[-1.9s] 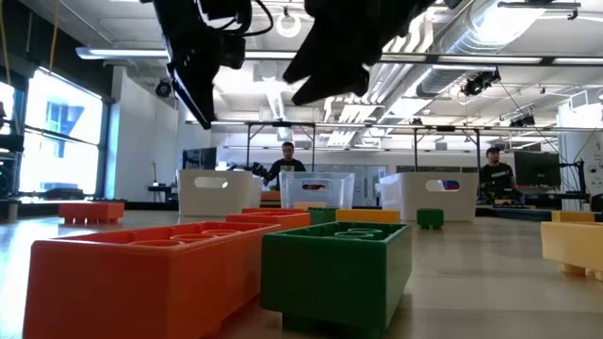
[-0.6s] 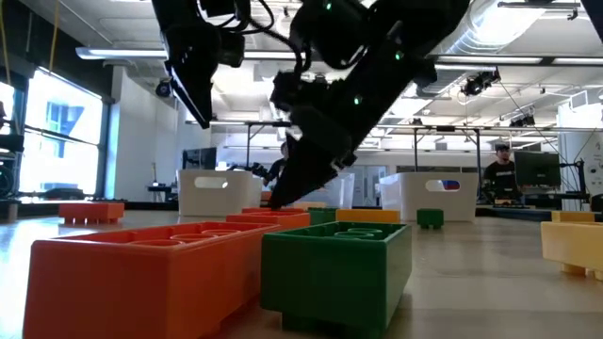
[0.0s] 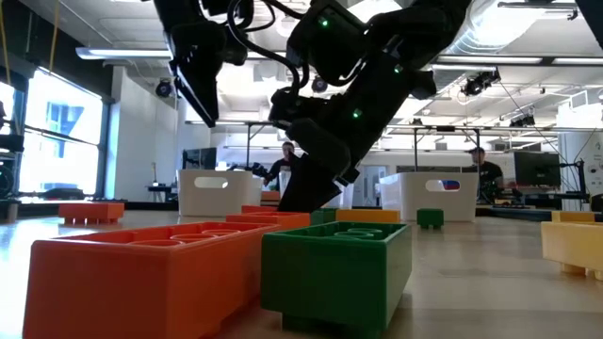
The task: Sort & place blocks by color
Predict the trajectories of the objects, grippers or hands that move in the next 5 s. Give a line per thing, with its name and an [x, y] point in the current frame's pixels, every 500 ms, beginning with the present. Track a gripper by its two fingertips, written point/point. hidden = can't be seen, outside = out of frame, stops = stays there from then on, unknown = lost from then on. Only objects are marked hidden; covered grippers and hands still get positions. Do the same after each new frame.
red block: [272, 216] [305, 170] [338, 124] [374, 108] [415, 137] [426, 171] hidden hidden hidden hidden hidden
robot's left gripper: [213, 126]/[215, 120] [214, 126]/[216, 119] [215, 126]/[218, 119] [232, 120]/[237, 112] [235, 119]/[240, 111] [234, 119]/[239, 111] [189, 131]/[185, 126] [161, 138]/[147, 136] [174, 157]/[156, 156] [203, 139]/[178, 138] [176, 151]/[154, 155]
robot's right gripper: [276, 227]/[281, 226] [285, 200]/[290, 201] [327, 120]/[333, 119] [383, 116]/[391, 113] [413, 143]/[422, 140] [419, 150]/[429, 148] stops

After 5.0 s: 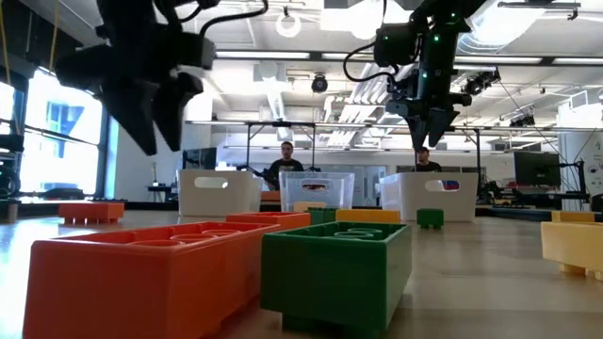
red block: [91, 213] [91, 213] [91, 213] [91, 213] [91, 213] [92, 212] [131, 199] [207, 167] [297, 107] [322, 70] [327, 50]
robot's left gripper: [176, 151]/[154, 155] [117, 192]/[88, 201] [125, 194]/[104, 201] [119, 197]/[98, 202] [112, 215]/[87, 222] [103, 218]/[91, 220] [140, 203]/[129, 205] [211, 186]/[204, 183] [317, 110]/[316, 100] [338, 74]/[338, 63] [337, 48]/[334, 34]
robot's right gripper: [417, 151]/[430, 147] [417, 151]/[430, 147] [416, 151]/[429, 148] [416, 151]/[429, 149] [416, 151]/[429, 148] [414, 152]/[427, 150] [408, 151]/[422, 153] [407, 138]/[417, 143] [409, 123]/[415, 133] [362, 103]/[368, 115] [324, 77]/[336, 94]

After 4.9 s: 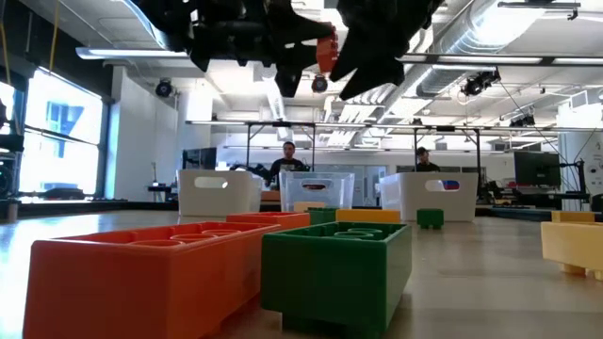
red block: [327, 51] [327, 49] [328, 50] [329, 53] [343, 67] [379, 95] [416, 123] hidden hidden hidden hidden
robot's left gripper: [336, 50]/[334, 37] [336, 49]/[334, 36] [337, 49]/[335, 35] [338, 50]/[336, 34] [338, 58]/[336, 30] [330, 84]/[330, 55] [309, 121]/[308, 92] [282, 152]/[283, 132] [264, 158]/[259, 139] [246, 166]/[240, 153] [242, 166]/[235, 154]
robot's right gripper: [330, 81]/[340, 98] [310, 58]/[322, 81] [308, 61]/[319, 76] [310, 64]/[317, 73] [321, 77]/[328, 86] [377, 125]/[386, 126] [414, 143]/[423, 141] [426, 169]/[435, 166] [426, 173]/[439, 168] [416, 154]/[430, 152] [370, 118]/[383, 126]

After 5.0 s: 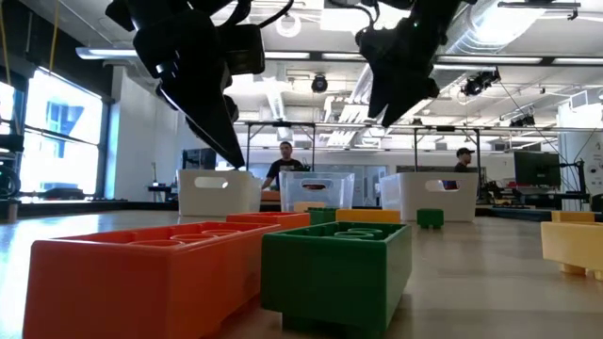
yellow block: [367, 220] [367, 220] [367, 220] [367, 220] [367, 214] [341, 170] [316, 120] [328, 137] [331, 155] [326, 187] [324, 208]
robot's left gripper: [242, 166]/[235, 154] [244, 165]/[238, 152] [246, 164]/[241, 153] [248, 164]/[246, 156] [249, 163]/[247, 156] [250, 162]/[249, 156] [250, 162]/[249, 156] [250, 162]/[249, 156] [250, 162]/[249, 156] [242, 167]/[254, 150] [229, 163]/[253, 136]
robot's right gripper: [370, 118]/[383, 126] [366, 114]/[374, 125] [351, 158]/[361, 162] [365, 218]/[373, 214] [373, 231]/[377, 229] [343, 175]/[348, 178] [301, 112]/[308, 112] [327, 149]/[334, 148] [325, 160]/[332, 161] [319, 158]/[334, 159] [319, 157]/[334, 159]

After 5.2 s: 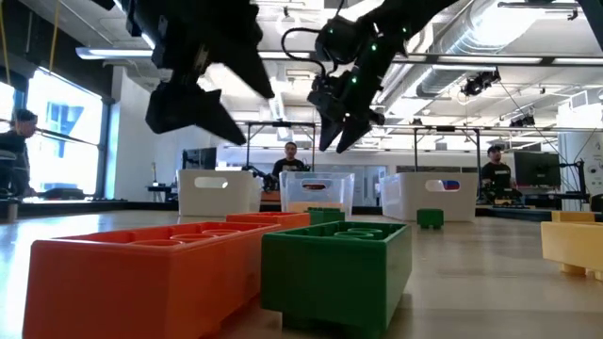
red block: [269, 227] [269, 227] [269, 227] [269, 227] [269, 227] [269, 227] [269, 227] [269, 226] [269, 225] [277, 176] [267, 100]
robot's left gripper: [247, 142]/[272, 102] [279, 80]/[305, 24] [271, 112]/[304, 67] [299, 170]/[341, 133] [284, 199]/[327, 180] [273, 199]/[315, 183] [263, 218]/[306, 207] [252, 251]/[289, 254] [257, 251]/[266, 258] [283, 188]/[290, 189] [264, 109]/[267, 106]
robot's right gripper: [322, 150]/[337, 151] [332, 112]/[348, 113] [332, 98]/[347, 100] [338, 101]/[354, 103] [335, 99]/[351, 101] [335, 98]/[351, 100] [334, 98]/[351, 100] [334, 98]/[351, 101] [333, 97]/[349, 101] [327, 89]/[339, 99] [326, 87]/[335, 98]

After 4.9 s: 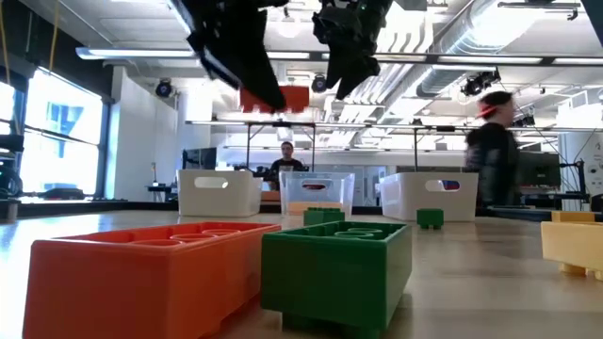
red block: [274, 100] [237, 99] [255, 71] [273, 44] [284, 30] [295, 34] [307, 47] [319, 61] [362, 99] [411, 144] [432, 165]
robot's left gripper: [277, 112]/[281, 109] [242, 110]/[245, 106] [256, 89]/[259, 82] [283, 55]/[286, 45] [294, 36]/[298, 24] [297, 34]/[302, 23] [299, 43]/[305, 27] [295, 56]/[304, 33] [291, 62]/[300, 39] stops
robot's right gripper: [329, 89]/[338, 99] [313, 70]/[317, 84] [294, 19]/[286, 40] outside/[282, 26] [295, 4]/[287, 31] [295, 14]/[291, 28] [297, 18]/[295, 31] [308, 32]/[307, 43] [367, 91]/[367, 91] [417, 144]/[421, 137] [426, 173]/[431, 165]

